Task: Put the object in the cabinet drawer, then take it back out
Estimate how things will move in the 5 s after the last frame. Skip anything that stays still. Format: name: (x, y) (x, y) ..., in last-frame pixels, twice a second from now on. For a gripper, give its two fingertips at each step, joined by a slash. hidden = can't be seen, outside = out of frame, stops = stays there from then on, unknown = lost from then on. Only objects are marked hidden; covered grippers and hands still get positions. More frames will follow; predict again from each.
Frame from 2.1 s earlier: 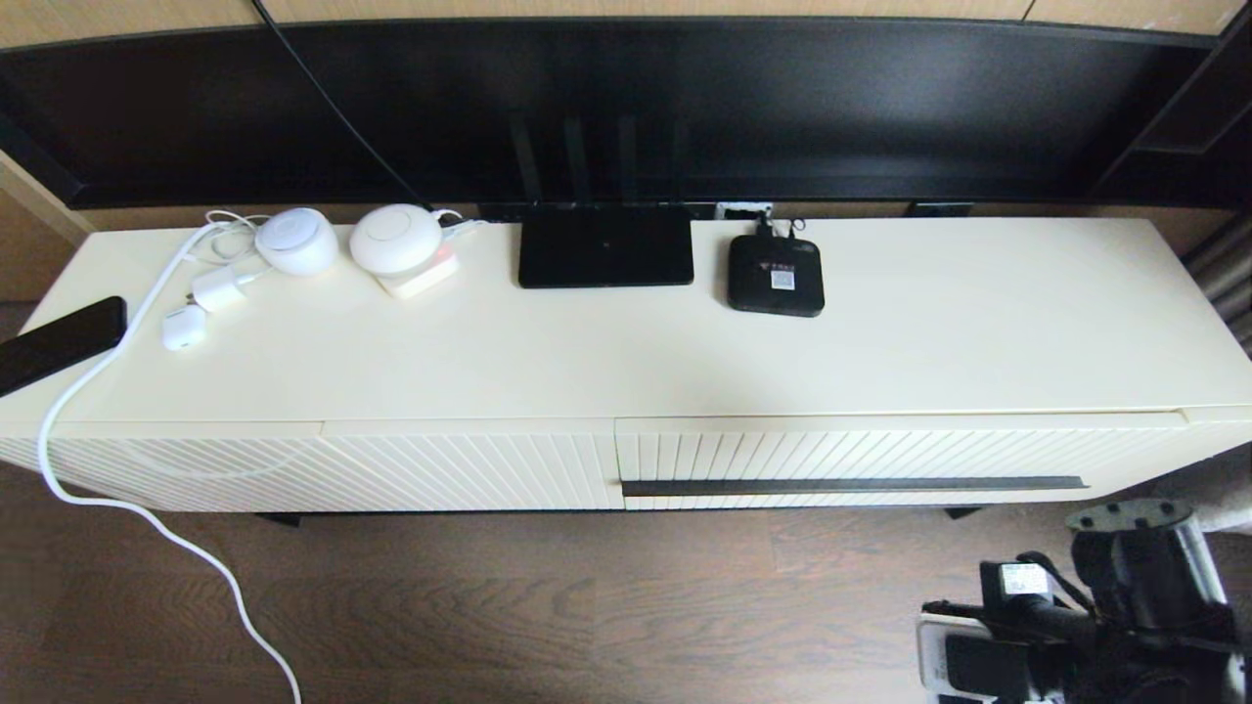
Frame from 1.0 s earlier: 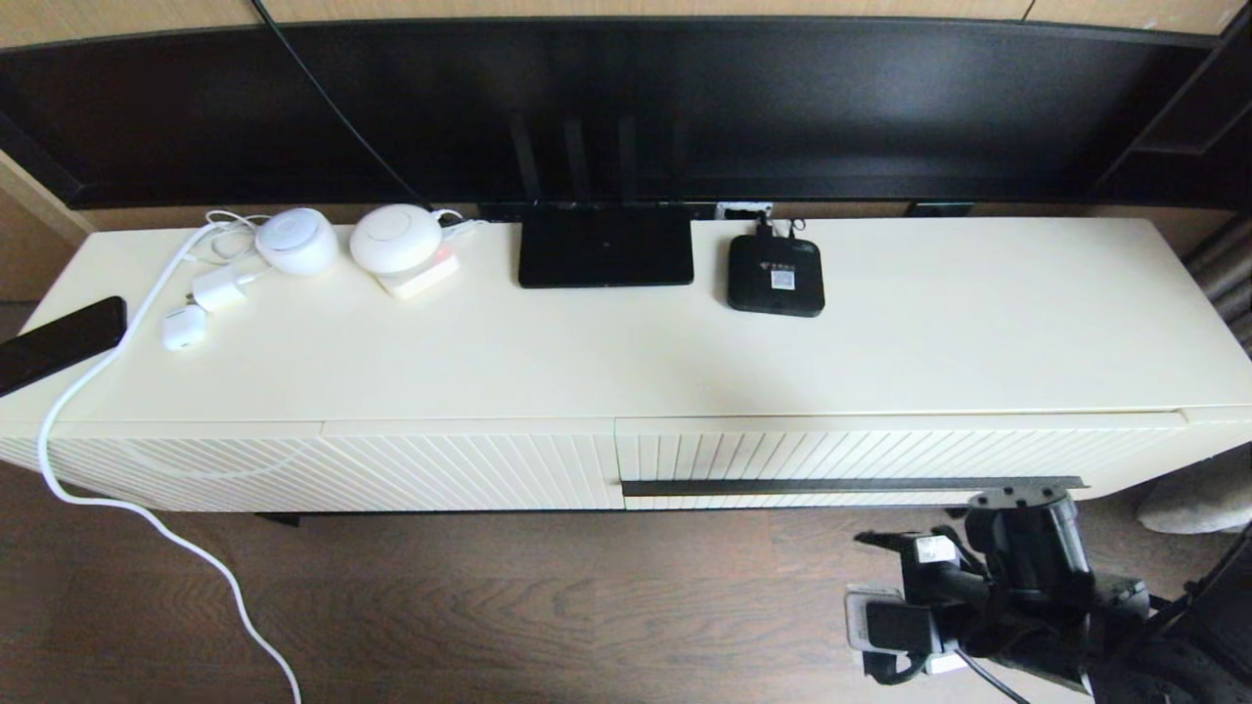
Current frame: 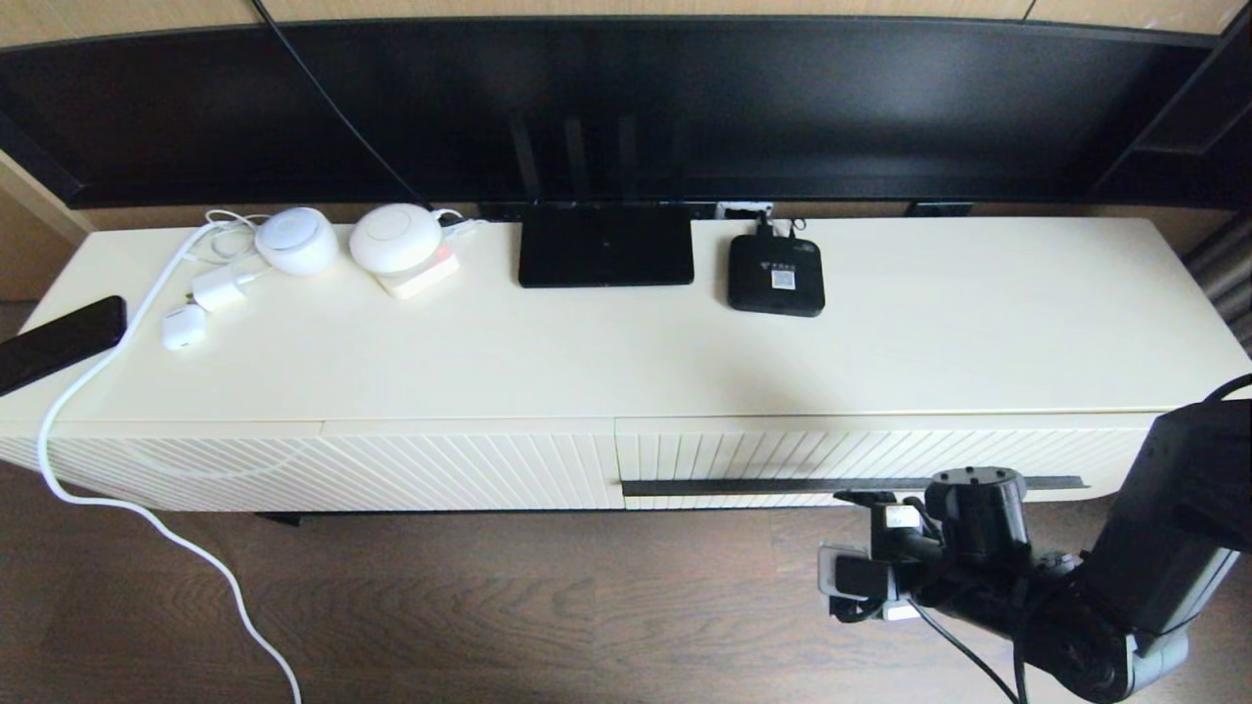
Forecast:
black robot gripper: (833, 495)/(843, 573) (828, 489)/(838, 566) (825, 487)/(835, 562) (822, 485)/(832, 559) (841, 521)/(851, 600) (868, 538)/(880, 625) (936, 556)/(939, 636) (1021, 576)/(1020, 621) (1026, 552)/(1032, 567) (940, 486)/(942, 498) (888, 456)/(888, 465)

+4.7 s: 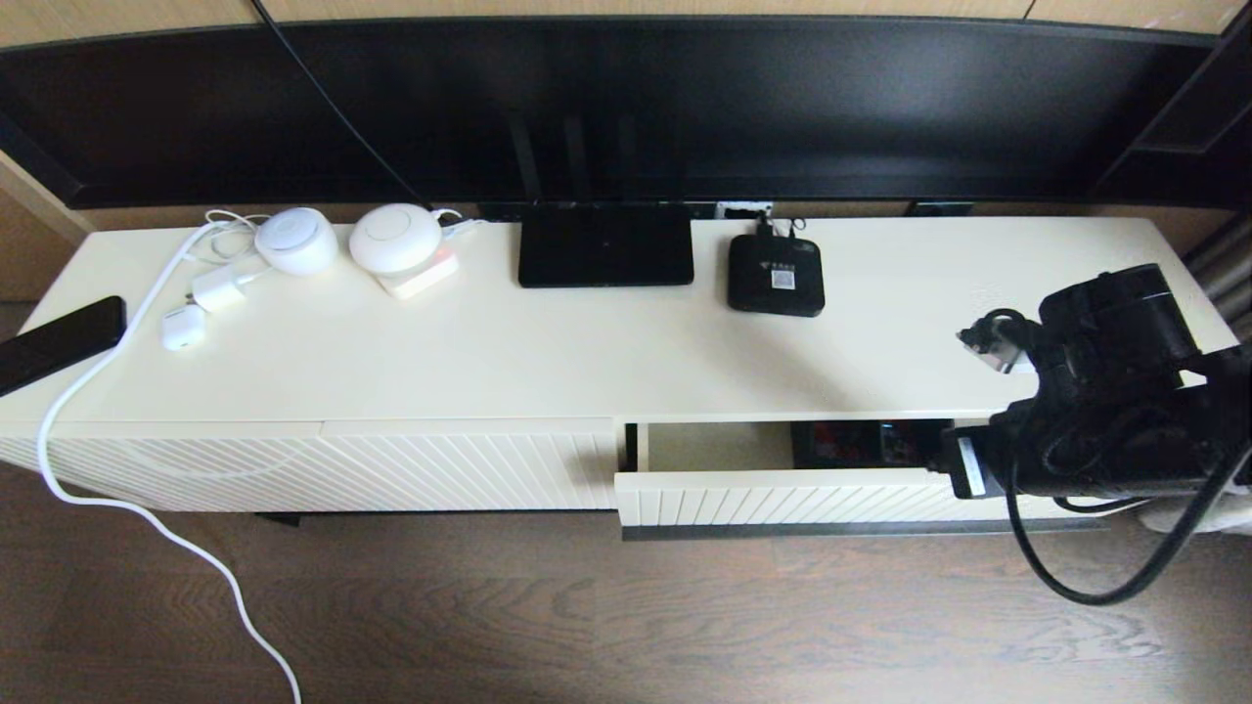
cream cabinet drawer with black handle: (898, 475) (898, 475) (899, 477) (902, 490) (907, 515) (912, 545) (913, 561) stops
black compartment organizer box: (873, 424) (873, 424) (874, 428) (879, 452) (890, 494) (905, 537) (910, 557) stops
black robot gripper: (900, 456)/(900, 465) (877, 456)/(877, 465) (863, 462)/(863, 472) (874, 498)/(874, 508) (891, 554)/(891, 564) (909, 609)/(909, 619) (910, 633)/(910, 643) (902, 641)/(902, 651) (915, 600)/(919, 612) (897, 569)/(914, 577) (881, 561)/(919, 569)

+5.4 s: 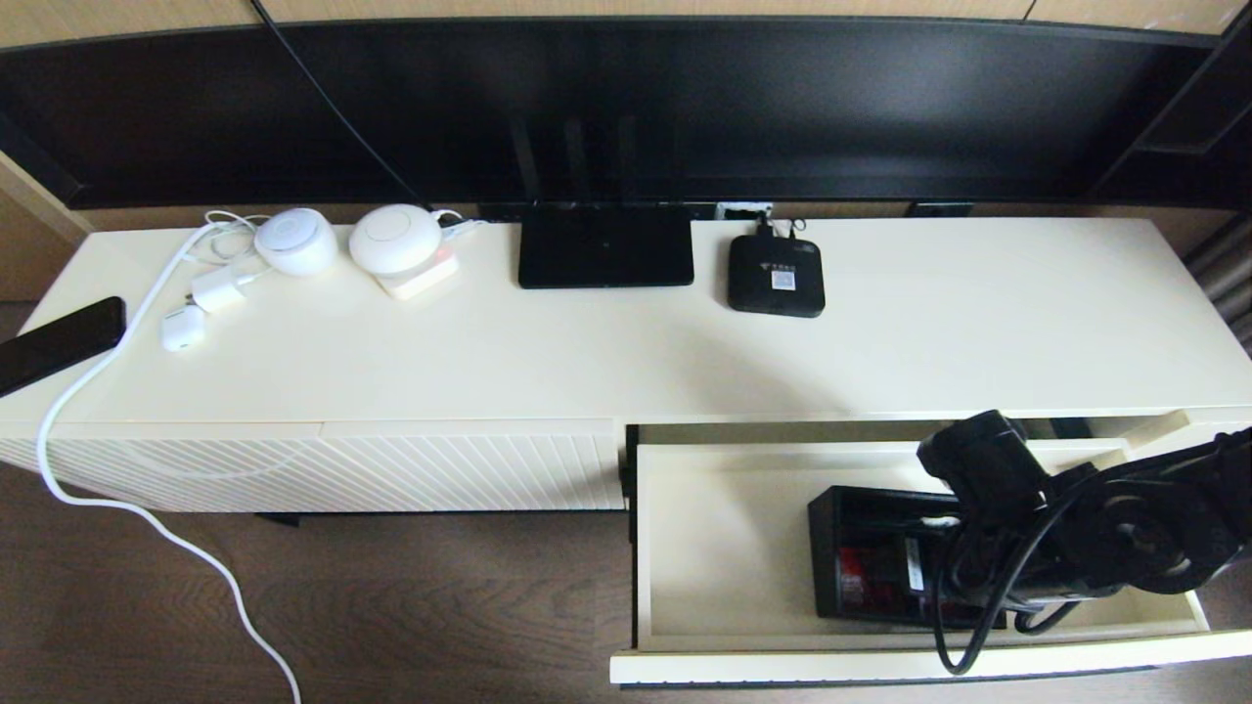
black compartment organizer box: (908, 557) (908, 557) (908, 557) (908, 557) (908, 557) (908, 557) (912, 557) (925, 549) (946, 542) (970, 544) (996, 567)
black robot gripper: (873, 559)/(917, 567) (873, 565)/(916, 573) (874, 568)/(910, 573) (880, 569)/(900, 573) (884, 571)/(894, 573) (885, 571)/(895, 573) (889, 571)/(898, 573) (902, 564)/(912, 566) (925, 560)/(935, 562) (951, 563)/(960, 565) (983, 591)/(993, 592)

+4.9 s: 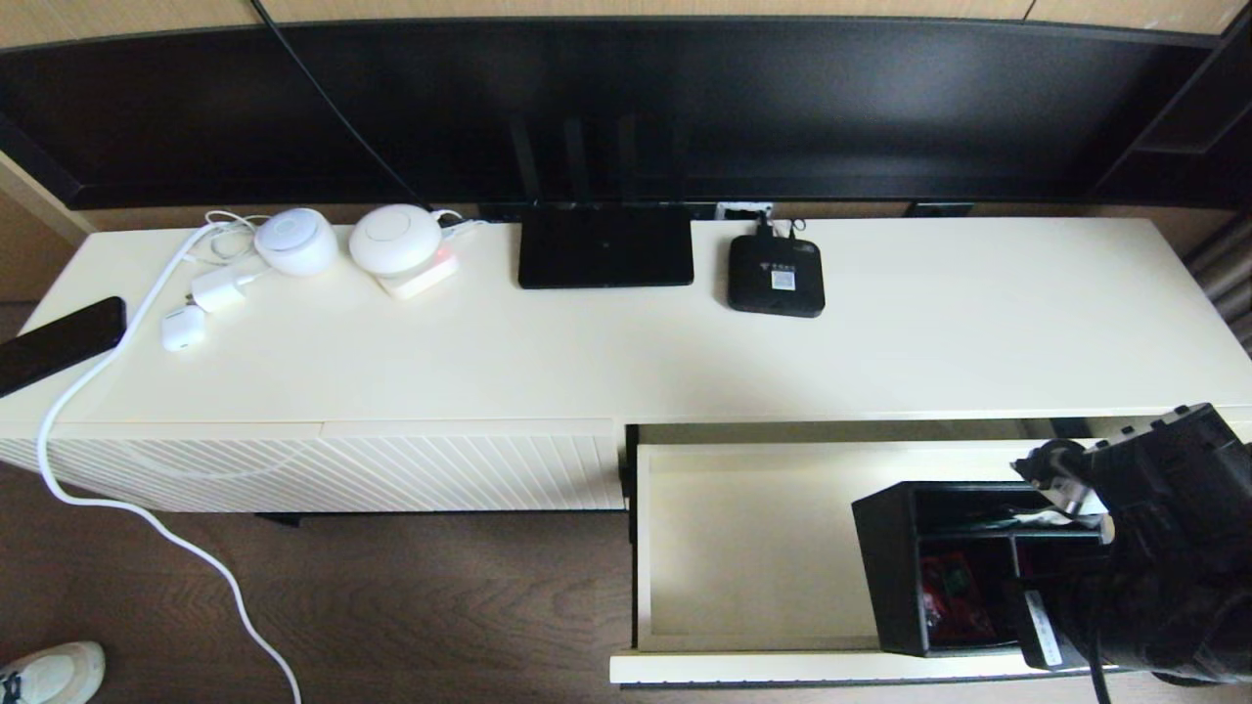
black compartment organizer box: (990, 569) (1039, 553) (1019, 477) (994, 397) (974, 335) (967, 322) (960, 308) (954, 305) (947, 313) (940, 321) (939, 323)
black robot gripper: (976, 593)/(986, 594) (1027, 578)/(1037, 580) (1006, 502)/(1015, 504) (978, 421)/(988, 423) (956, 358)/(966, 360) (948, 346)/(958, 348) (940, 333)/(949, 335) (942, 335)/(955, 335) (958, 355)/(976, 350) (973, 374)/(997, 365) outside

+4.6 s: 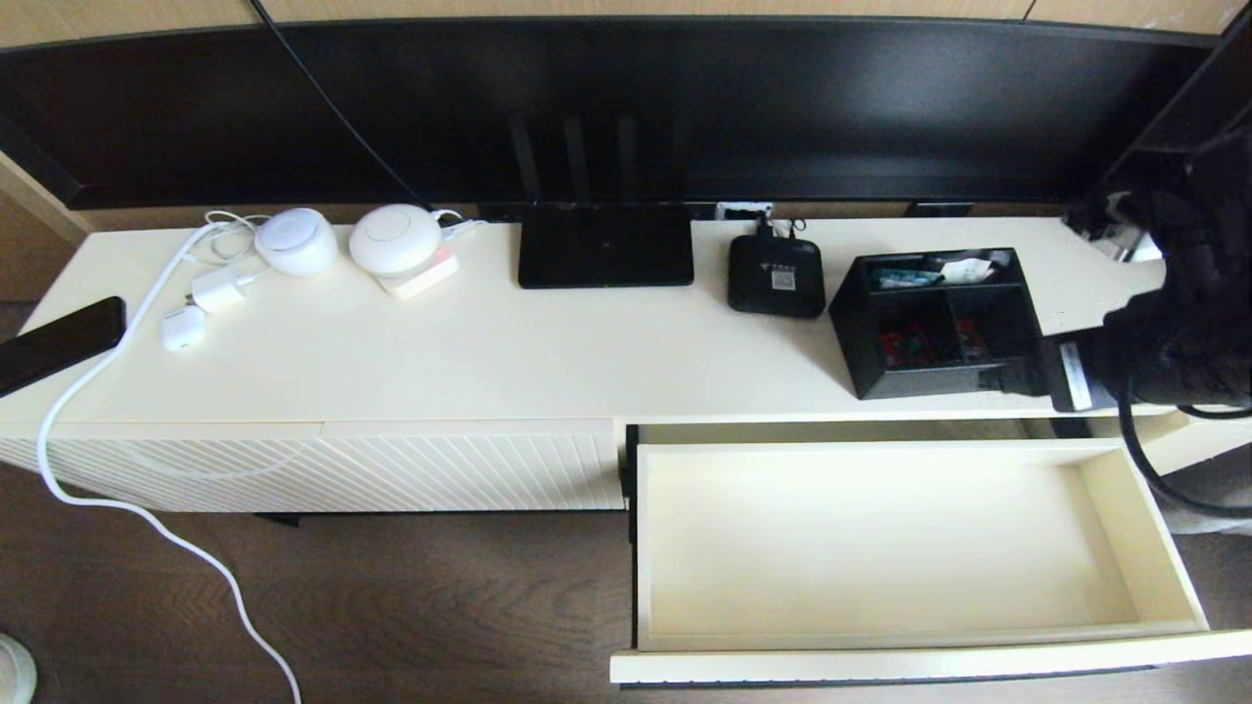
cream cabinet drawer with black handle: (912, 561) (912, 561) (912, 561) (912, 561) (912, 561) (911, 553) (907, 516) (903, 493) (897, 477) (895, 468) (894, 461)
black robot gripper: (976, 377)/(1002, 368) outside outside outside outside (918, 683)/(928, 691) (880, 625)/(888, 635) (857, 565)/(865, 575) (840, 525)/(848, 535) (828, 503)/(836, 512) (820, 480)/(828, 490)

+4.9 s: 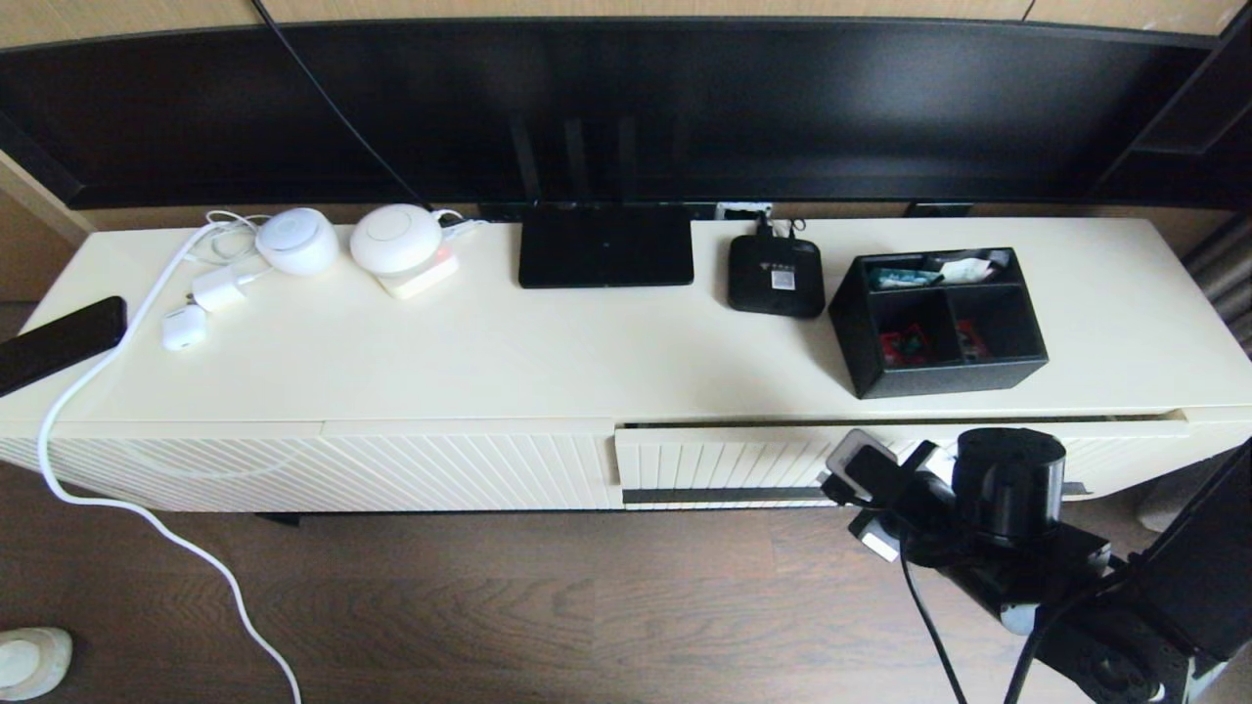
black robot gripper: (820, 481)/(827, 491) (822, 477)/(830, 487) (838, 465)/(846, 474) (875, 438)/(884, 446) (912, 412)/(921, 418) (910, 392)/(919, 397) (894, 375)/(903, 379) (877, 357)/(887, 361) (906, 390)/(915, 396) (1018, 433)/(1024, 443) outside

